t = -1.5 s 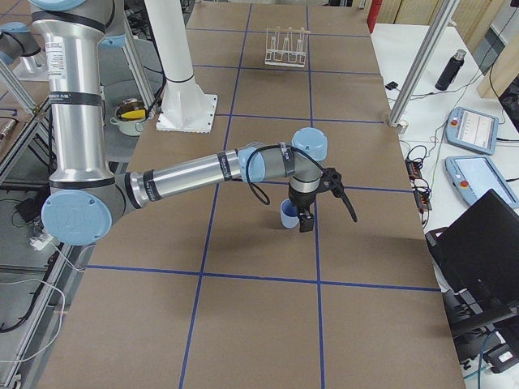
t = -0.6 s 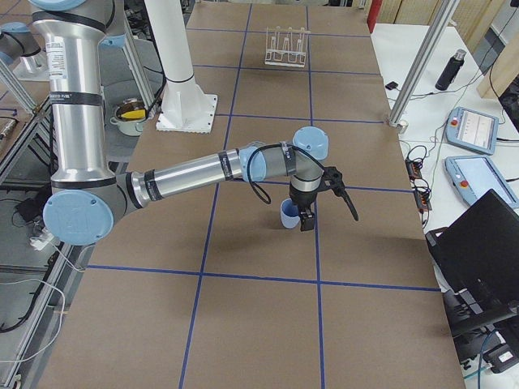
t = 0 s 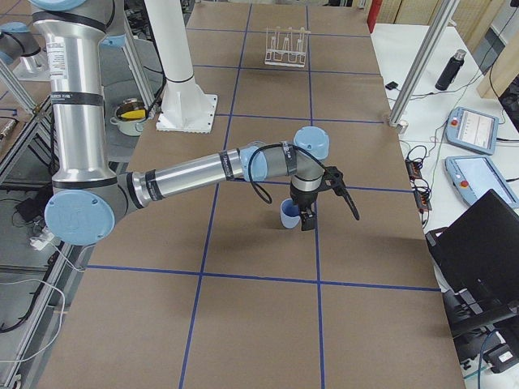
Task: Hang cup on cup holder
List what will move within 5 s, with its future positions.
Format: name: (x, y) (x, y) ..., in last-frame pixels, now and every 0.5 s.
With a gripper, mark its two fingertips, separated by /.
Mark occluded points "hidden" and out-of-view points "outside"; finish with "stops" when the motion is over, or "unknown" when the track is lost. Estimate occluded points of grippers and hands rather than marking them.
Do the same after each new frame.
light blue cup: (291, 213) (291, 213) (291, 213) (291, 213) (291, 213) (291, 213) (291, 213) (292, 213) (292, 213) (292, 206) (292, 190)
robot's right gripper: (296, 205)/(304, 229) (296, 205)/(305, 228) (295, 203)/(305, 226) (295, 202)/(304, 225) (292, 200)/(302, 222) (297, 198)/(305, 220) (301, 208)/(308, 229) (299, 209)/(306, 229) (298, 210)/(304, 226) (299, 210)/(299, 212) (298, 197)/(298, 198)

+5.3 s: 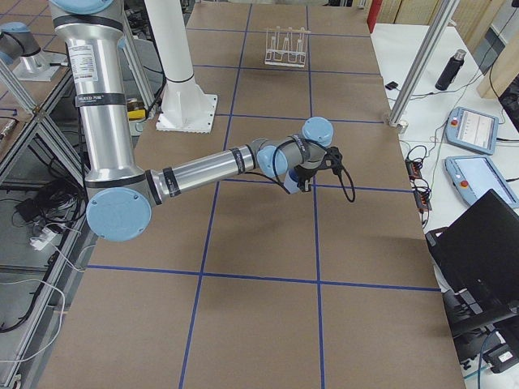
light blue cup: (293, 179) (293, 147) (293, 115) (290, 104) (287, 94) (284, 84) (289, 67) (295, 50) (294, 46) (293, 41) (292, 38)
robot's left gripper: outside/(298, 2) (308, 3)/(304, 9) (310, 16)/(309, 20) (311, 24)/(312, 26) (311, 30)/(312, 31) (310, 33)/(311, 34) (308, 38)/(310, 39) (305, 43)/(310, 38) (299, 40)/(307, 26) (290, 41)/(299, 23) (287, 41)/(296, 22)
robot's right gripper: (299, 184)/(299, 186) (302, 150)/(302, 151) (296, 121)/(296, 122) (286, 111)/(286, 112) (281, 111)/(281, 112) (286, 93)/(286, 95) (295, 77)/(295, 78) (290, 59)/(290, 60) (288, 53)/(288, 54) stops

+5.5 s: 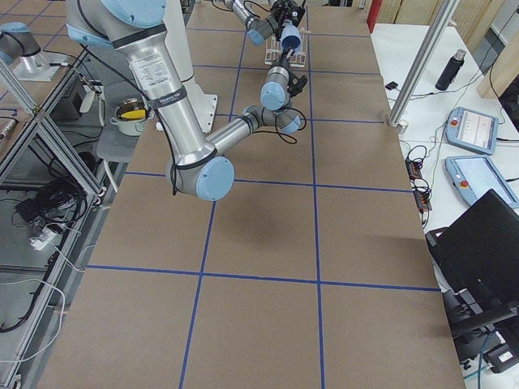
light blue cup: (290, 37) (290, 37) (289, 37) (288, 37) (294, 37) (305, 31) (316, 25) (327, 18) (314, 17) (304, 18) (302, 24)
robot's left gripper: (284, 44)/(293, 24) (282, 46)/(291, 26) (282, 46)/(290, 29) (282, 45)/(289, 30) (287, 42)/(293, 26) (303, 42)/(305, 30) (321, 28)/(321, 23) (325, 16)/(324, 17) (316, 10)/(314, 14) (302, 14)/(300, 20) (302, 20)/(299, 26)
robot's right gripper: (286, 50)/(286, 51) (285, 50)/(284, 51) (284, 49)/(283, 50) (289, 43)/(284, 52) (297, 49)/(288, 70) (301, 80)/(299, 103) (311, 118)/(315, 142) (321, 157)/(330, 180) (329, 180)/(339, 204) (327, 188)/(338, 212) (326, 188)/(338, 211)

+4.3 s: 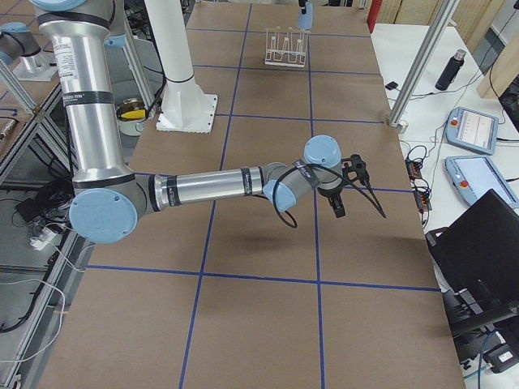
light blue cup: (305, 16) (303, 22) (301, 29) (301, 35) (301, 41) (299, 46) (298, 50) stops
robot's left gripper: (305, 11)/(303, 16) (301, 19)/(298, 25) (301, 25)/(299, 31) (301, 31)/(299, 38) (302, 35)/(299, 42) (303, 32)/(298, 40) (307, 14)/(302, 22) outside/(304, 7) outside/(305, 7) (308, 5)/(305, 12) (308, 9)/(305, 15)
robot's right gripper: (329, 188)/(338, 212) (326, 188)/(338, 211) (326, 188)/(338, 211) (325, 188)/(337, 211) (323, 184)/(335, 207) (323, 181)/(334, 205) (324, 184)/(333, 208) (315, 191)/(322, 216) (306, 195)/(313, 220) (305, 198)/(312, 222) (308, 191)/(315, 214)

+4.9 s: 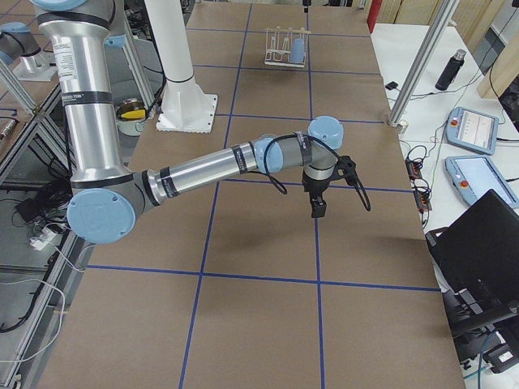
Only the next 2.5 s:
robot's left gripper: (309, 8)/(305, 15) (305, 4)/(302, 9) outside/(303, 2) stops
robot's right gripper: (307, 192)/(315, 216) (309, 182)/(318, 205) (307, 188)/(315, 211) (308, 191)/(316, 214) (307, 186)/(316, 209) (305, 190)/(313, 213)

